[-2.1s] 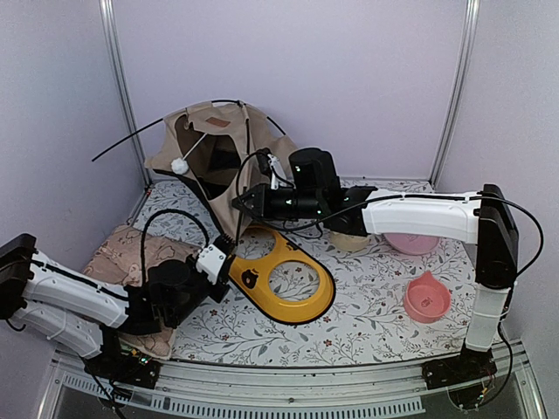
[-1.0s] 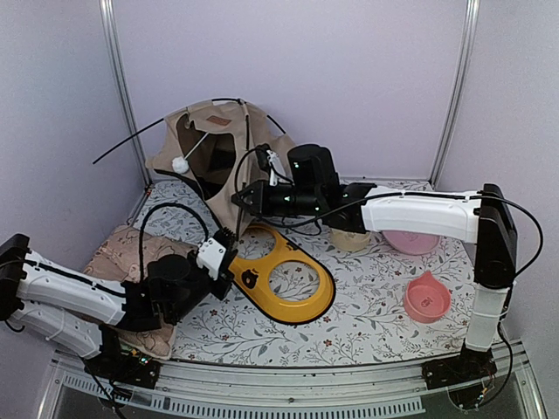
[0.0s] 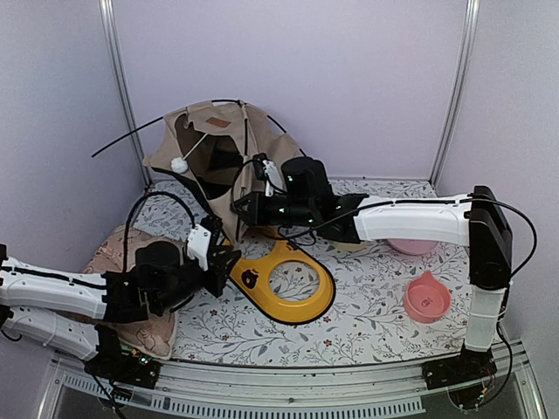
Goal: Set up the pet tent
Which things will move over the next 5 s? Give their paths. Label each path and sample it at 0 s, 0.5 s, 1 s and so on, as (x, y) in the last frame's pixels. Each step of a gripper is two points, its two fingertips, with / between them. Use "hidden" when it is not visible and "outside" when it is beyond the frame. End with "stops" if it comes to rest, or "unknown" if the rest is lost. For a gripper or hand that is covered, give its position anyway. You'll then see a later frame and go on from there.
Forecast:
beige fabric pet tent with black poles: (224, 167) (223, 161) (252, 165) (294, 176) (297, 183) (300, 191) (314, 193) (337, 191) (358, 191) (357, 203) (356, 206)
robot's left gripper: (233, 249)/(240, 253) (195, 191)/(218, 198) (164, 128)/(190, 127) (185, 130)/(203, 130) (207, 143)/(220, 148) (227, 147)/(238, 153) (253, 155)/(260, 160) (258, 156)/(258, 156) (288, 172)/(288, 173) (296, 190)/(299, 191) (300, 201)/(301, 202)
robot's right gripper: (235, 205)/(236, 205) (240, 195)/(242, 194) (314, 192)/(315, 192) (350, 214)/(355, 212) (347, 204)/(368, 196) (339, 187)/(366, 180) (337, 185)/(363, 181) (337, 178)/(363, 176) (332, 169)/(354, 170) (321, 175)/(338, 180) (309, 174)/(321, 181)

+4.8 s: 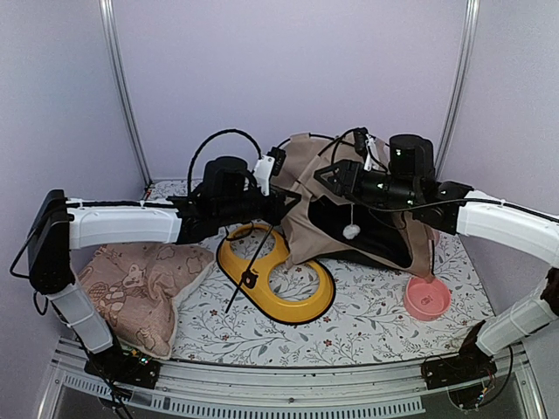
beige fabric pet tent with black poles: (356, 205) (356, 207) (347, 210) (346, 209) (347, 207) (348, 206) (350, 205) (353, 203) (354, 202) (352, 199) (350, 188)
robot's left gripper: (298, 198)/(299, 198) (301, 204)/(302, 205) (289, 216)/(290, 217) (281, 251)/(284, 253) (282, 250)/(283, 250) (292, 239)/(293, 239) (301, 232)/(302, 232) (307, 231)/(308, 231) (307, 230)/(308, 230) (287, 217)/(299, 221) (218, 210)/(233, 215)
robot's right gripper: (315, 175)/(328, 181) (309, 171)/(314, 175) (302, 178)/(303, 179) (315, 162)/(315, 162) (305, 162)/(315, 168) (309, 188)/(327, 191) (294, 252)/(308, 249) (281, 267)/(294, 266) (277, 275)/(285, 274) (274, 262)/(276, 262) (267, 237)/(268, 237)

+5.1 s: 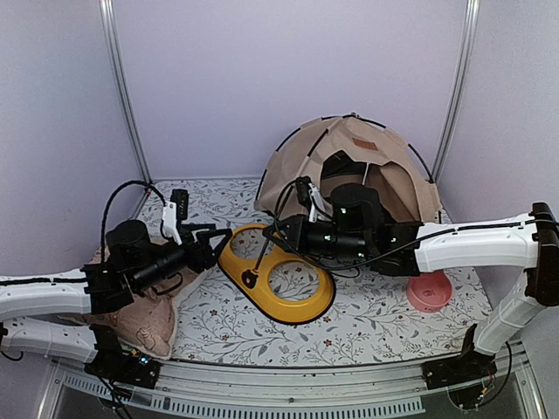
beige fabric pet tent with black poles: (349, 185) (345, 183) (346, 181) (347, 178) (346, 177) (346, 175) (346, 175) (346, 175) (347, 173) (346, 177) (344, 183)
robot's left gripper: (216, 227)/(231, 232) (245, 250)/(256, 257) (281, 237)/(292, 245) (291, 227)/(300, 232) (279, 241)/(289, 247) (293, 220)/(303, 226) (297, 219)/(306, 225) (298, 222)/(308, 229) (297, 214)/(305, 219) (294, 216)/(294, 216) (273, 243)/(273, 243)
robot's right gripper: (266, 231)/(267, 231) (261, 218)/(262, 219) (259, 208)/(260, 209) (263, 204)/(264, 205) (266, 192)/(266, 193) (263, 187)/(264, 188) (264, 185)/(264, 186) (265, 184)/(265, 185) (266, 183)/(266, 184) (270, 187)/(270, 188) (281, 192)/(282, 193)

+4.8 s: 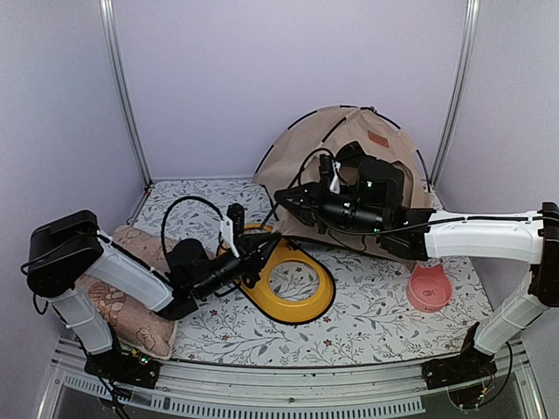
robot's left gripper: (280, 236)/(280, 236) (273, 248)/(273, 248) (271, 250)/(271, 250) (270, 251)/(270, 251) (269, 250)/(269, 250) (269, 252)/(269, 252) (272, 256)/(272, 256) (271, 256)/(271, 256) (270, 255)/(270, 255) (269, 255)/(269, 255) (272, 261)/(272, 261)
robot's right gripper: (278, 194)/(278, 196) (285, 189)/(286, 190) (288, 190)/(289, 191) (288, 196)/(289, 197) (287, 200)/(288, 201) (286, 203)/(287, 203) (285, 203)/(286, 204) (285, 204)/(286, 205) (284, 206)/(285, 206) (285, 208)/(286, 209) (286, 212)/(287, 212)

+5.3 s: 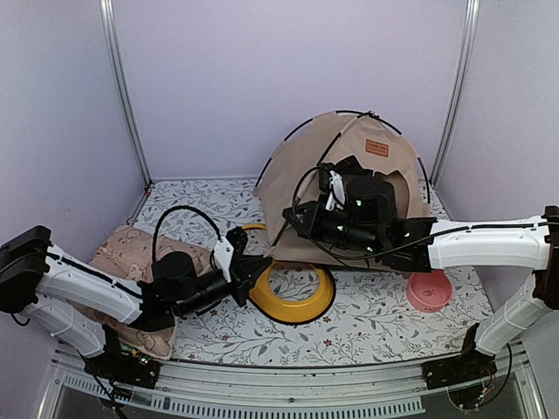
beige fabric pet tent with black poles: (342, 192) (341, 194) (338, 199) (336, 205) (333, 207) (330, 208) stops
robot's left gripper: (271, 260)/(271, 260) (269, 260)/(269, 260) (268, 264)/(268, 265) (266, 253)/(274, 260) (265, 247)/(272, 253) (274, 249)/(280, 253) (277, 240)/(281, 243) (266, 233)/(270, 235) (268, 241)/(273, 244) (265, 242)/(270, 246) (271, 242)/(271, 243)
robot's right gripper: (287, 212)/(288, 213) (286, 213)/(287, 214) (275, 227)/(276, 228) (272, 243)/(275, 244) (264, 243)/(282, 244) (274, 235)/(297, 238) (298, 227)/(318, 228) (284, 224)/(296, 223) (287, 223)/(289, 223) (285, 221)/(285, 221) (285, 219)/(285, 219)

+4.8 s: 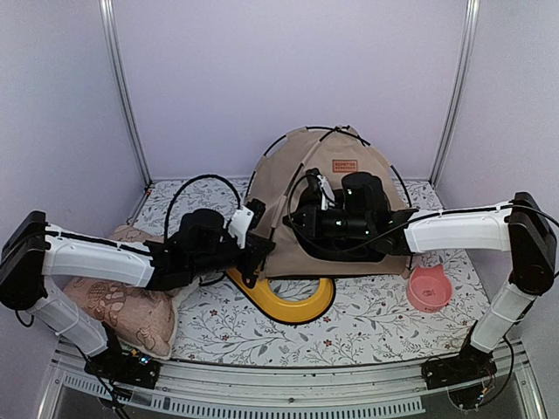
beige fabric pet tent with black poles: (327, 206) (327, 203) (325, 203) (325, 203) (325, 204) (324, 204) (310, 188) (294, 167) (287, 172) stops
robot's left gripper: (271, 243)/(273, 245) (268, 239)/(268, 239) (260, 232)/(261, 233) (262, 233)/(263, 234) (262, 237)/(263, 237) (260, 238)/(260, 238) (244, 213)/(245, 214) (215, 133)/(215, 133) (206, 128)/(206, 129) (207, 132)/(207, 132) (211, 134)/(212, 135)
robot's right gripper: (285, 220)/(285, 220) (295, 209)/(295, 209) (289, 184)/(302, 184) (328, 137)/(353, 132) (308, 165)/(335, 150) (331, 142)/(331, 142) (344, 119)/(356, 117) (403, 77)/(430, 77) (399, 112)/(419, 104) (380, 118)/(395, 112) (364, 121)/(373, 118)

